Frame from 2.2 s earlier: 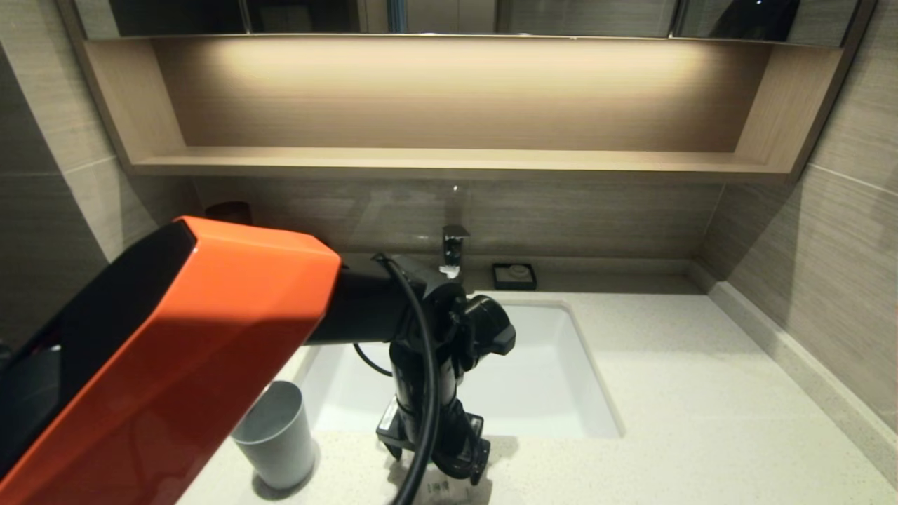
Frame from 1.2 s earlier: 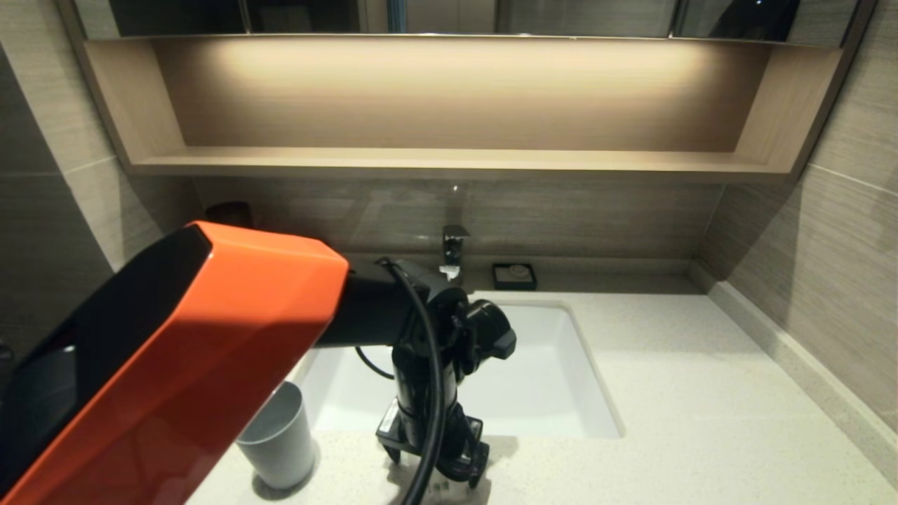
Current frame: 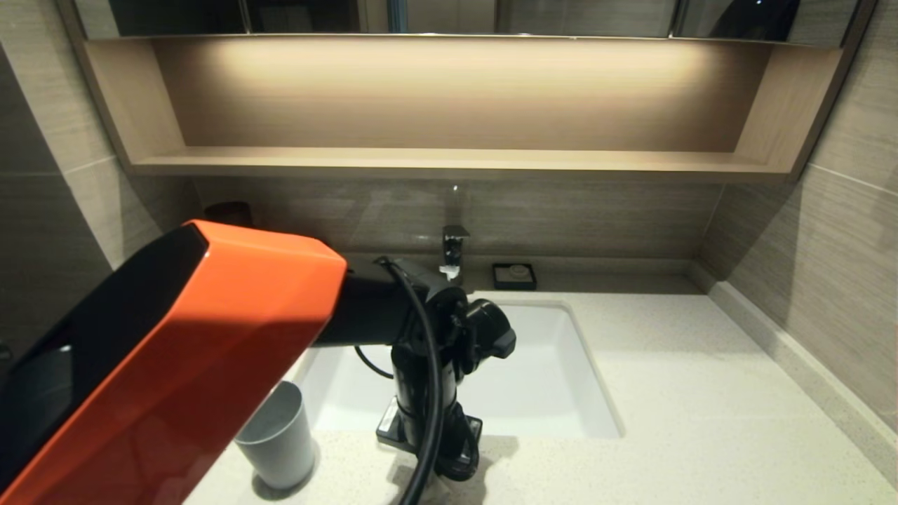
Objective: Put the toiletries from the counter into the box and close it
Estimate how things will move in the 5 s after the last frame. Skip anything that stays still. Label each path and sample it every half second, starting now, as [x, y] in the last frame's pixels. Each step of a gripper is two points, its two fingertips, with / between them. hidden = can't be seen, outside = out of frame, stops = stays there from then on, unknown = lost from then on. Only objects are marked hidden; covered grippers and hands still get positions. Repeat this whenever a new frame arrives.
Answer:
white toiletry packet: [436, 476] [429, 452] [414, 410] [398, 360] [351, 317] [282, 299] [233, 305] [198, 319] [191, 333] [197, 346] [203, 359]
robot's left gripper: [430, 465]/[434, 466] [431, 438]/[435, 440] [414, 401]/[418, 401] [402, 355]/[406, 356] [359, 308]/[363, 308] [286, 289]/[290, 288] [217, 297]/[221, 296] [191, 311]/[195, 312] [183, 331]/[187, 332] [190, 350]/[194, 350] [200, 357]/[203, 358]

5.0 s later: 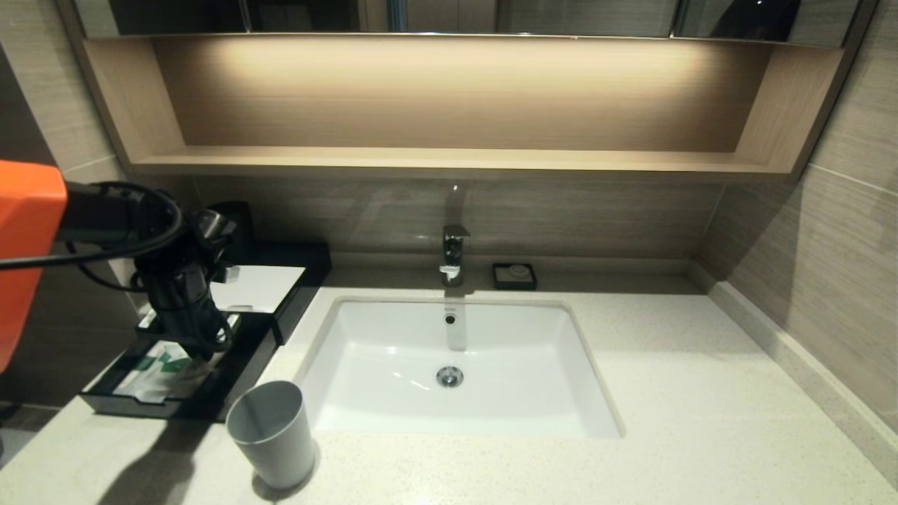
white toiletry packet: [203, 359] [207, 360] [215, 356] [220, 355] stops
robot's left gripper: [200, 357]/[203, 358] [203, 360]/[207, 361] [190, 348]/[228, 355] [171, 328]/[232, 337] [153, 321]/[201, 325] [143, 358]/[145, 357] [141, 386]/[143, 386] [135, 405]/[138, 405] [135, 416]/[138, 416] [142, 426]/[144, 426] [157, 423]/[159, 422]

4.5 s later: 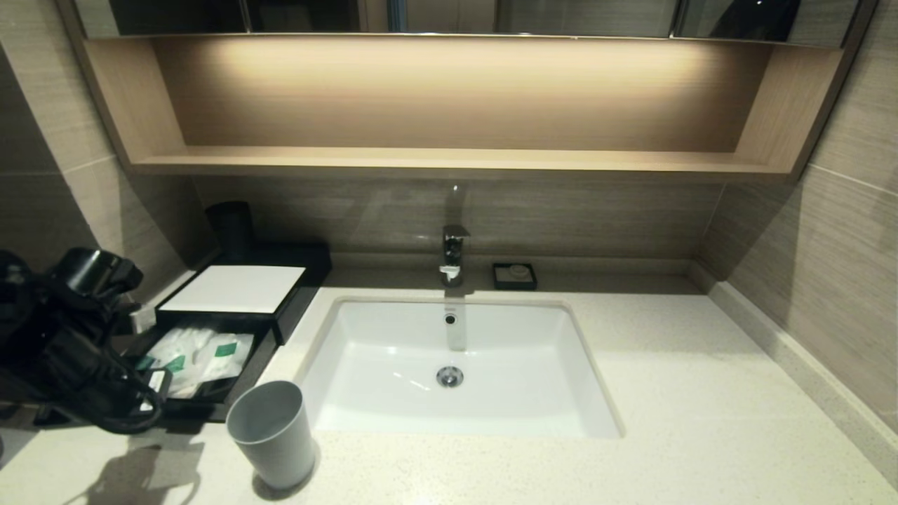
white toiletry packet: [224, 355] [224, 355] [224, 355] [225, 355] [227, 352] [233, 343] [240, 334] [246, 327] hidden hidden hidden
black box drawer: [184, 368] [184, 368] [184, 368] [184, 367] [188, 363] [197, 353] [203, 344] [211, 335] [216, 330] [218, 326] [222, 322]
robot's left gripper: [141, 425]/[143, 425] [156, 422]/[158, 422] [167, 420]/[169, 420] [180, 418]/[182, 417] [185, 409]/[187, 409] [193, 393]/[195, 393] [200, 381]/[202, 381] [212, 367]/[214, 367] [217, 356]/[219, 356] [221, 351]/[222, 351] [223, 346]/[225, 346]

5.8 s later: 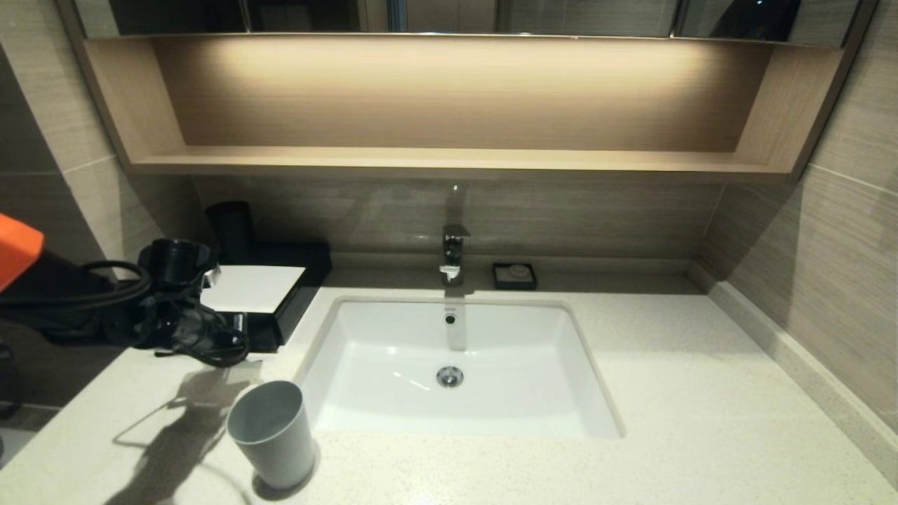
robot's left gripper: [223, 340]/[225, 340] [225, 333]/[227, 333] [228, 327]/[230, 327] [229, 323]/[230, 322] [226, 318]/[227, 318] [219, 324]/[221, 323] [209, 318]/[211, 317] [207, 306]/[209, 306] [203, 299]/[205, 298] [188, 297]/[190, 297] [164, 261]/[166, 261]

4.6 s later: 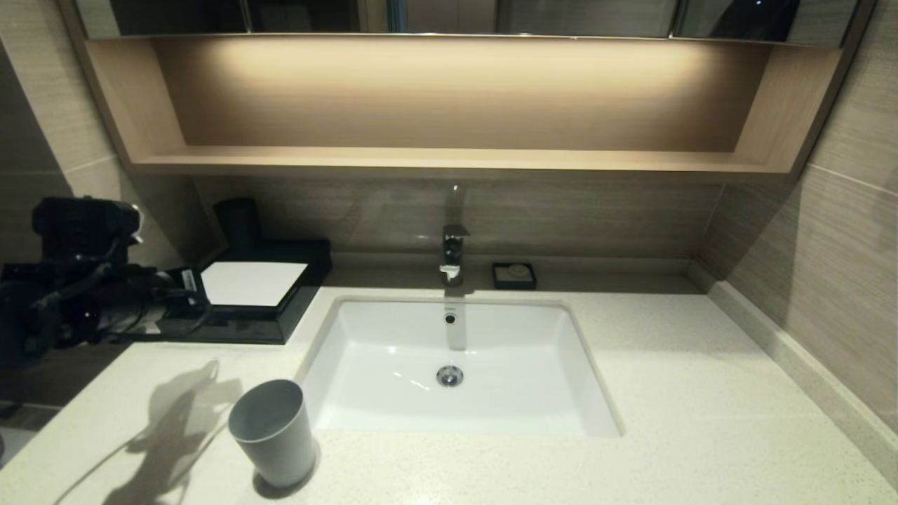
robot's left gripper: [183, 292]/[185, 291] [162, 258]/[164, 258] [152, 266]/[154, 266] [203, 271]/[205, 271] [230, 285]/[232, 285] [230, 317]/[232, 318] [233, 353]/[235, 354] [223, 375]/[227, 376] [193, 383]/[248, 397] [174, 370]/[254, 384] [157, 414]/[248, 431]

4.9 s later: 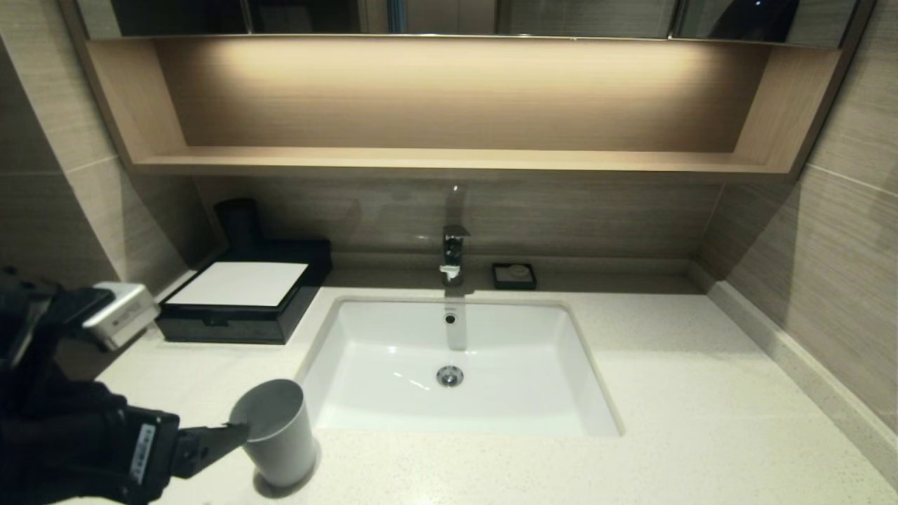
robot's left gripper: [156, 409]/[246, 427] [164, 440]/[255, 459] [172, 455]/[260, 476] [202, 444]/[286, 464] [214, 448]/[297, 468] [225, 442]/[306, 460] [229, 435]/[310, 450] [235, 429]/[315, 442] [238, 426]/[318, 438] [242, 416]/[321, 425] [253, 420]/[303, 424]

